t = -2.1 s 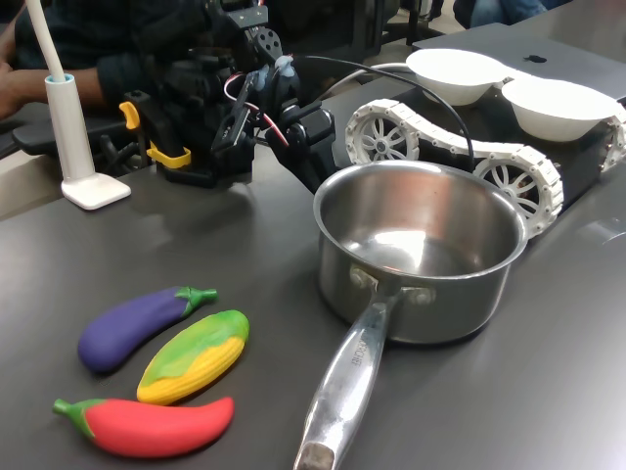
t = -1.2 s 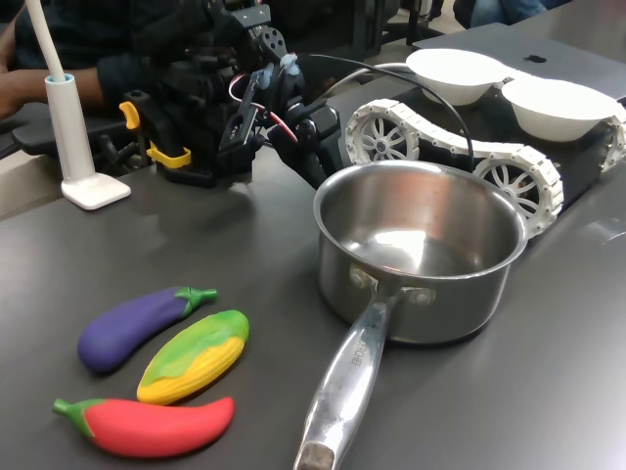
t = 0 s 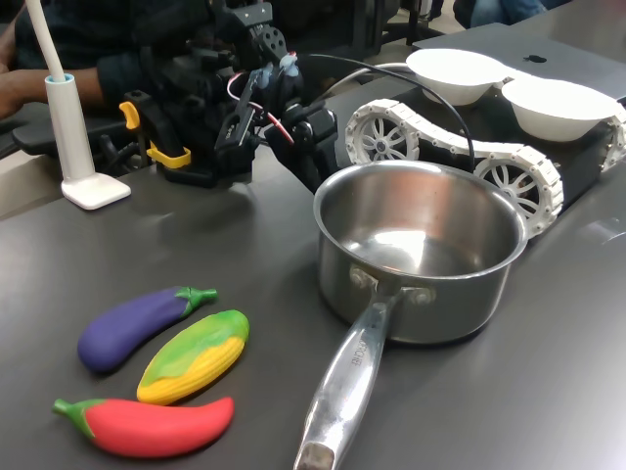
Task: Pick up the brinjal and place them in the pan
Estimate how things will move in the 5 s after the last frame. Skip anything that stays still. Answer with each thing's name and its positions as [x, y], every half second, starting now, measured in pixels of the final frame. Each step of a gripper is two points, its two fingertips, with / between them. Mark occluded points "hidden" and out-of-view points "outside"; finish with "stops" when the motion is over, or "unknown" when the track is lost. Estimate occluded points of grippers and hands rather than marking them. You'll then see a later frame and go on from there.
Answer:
black robot gripper: [324, 200]/[331, 200] [312, 182]/[318, 181] [300, 138]/[306, 138] [279, 113]/[286, 113] [202, 180]/[212, 180] [155, 176]/[165, 173] [137, 198]/[160, 196] [139, 228]/[163, 235] [135, 243]/[163, 257] [130, 256]/[163, 273] [125, 273]/[158, 295]

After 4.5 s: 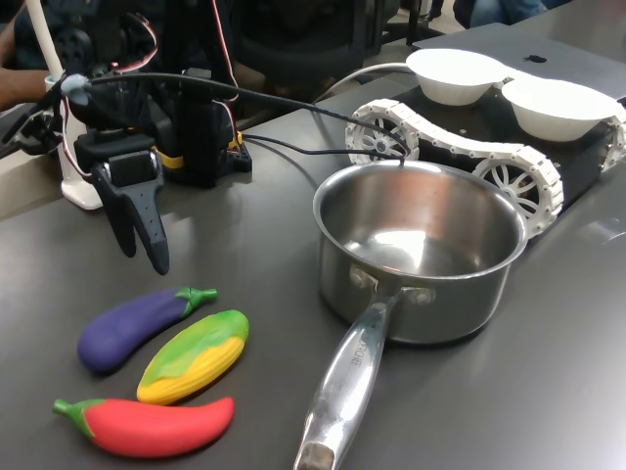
purple toy eggplant: [139, 324] [139, 324] [139, 324] [139, 324] [139, 324] [138, 322] [137, 319] [134, 309] [128, 294] [133, 249] [171, 181]
black robot gripper: [130, 256]/[163, 273] [125, 273]/[158, 295] [120, 291]/[153, 317] [117, 302]/[149, 332] [126, 308]/[153, 337] [132, 309]/[151, 335] [135, 307]/[148, 330] [133, 298]/[143, 320] [132, 286]/[137, 306] [137, 249]/[141, 264] [173, 184]/[179, 197]

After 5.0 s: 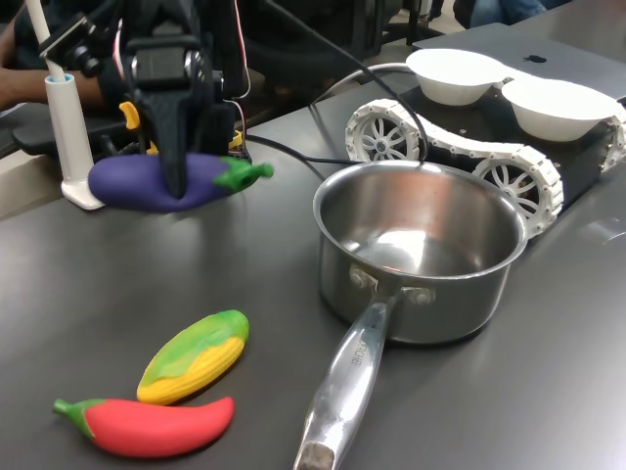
purple toy eggplant: [171, 181] [258, 132] [344, 83] [395, 103] [421, 132] [433, 152] [446, 171] [439, 197] [426, 223] [416, 245] [416, 245]
black robot gripper: [173, 184]/[179, 197] [256, 136]/[266, 145] [338, 87]/[353, 94] [388, 106]/[403, 114] [411, 136]/[426, 145] [421, 146]/[444, 140] [430, 156]/[461, 136] [432, 144]/[470, 105] [432, 128]/[477, 67] [430, 104]/[473, 38] [415, 63]/[426, 44]

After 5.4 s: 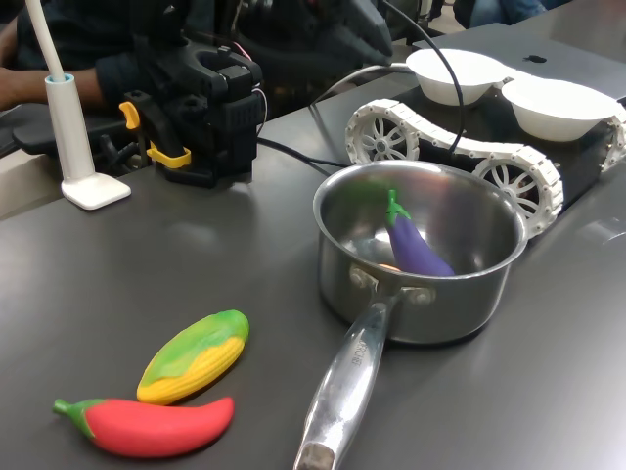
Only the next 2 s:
black robot gripper: [387, 65]/[392, 55] [359, 123]/[365, 117] [339, 181]/[350, 176] [329, 199]/[337, 197] [329, 199]/[337, 197]

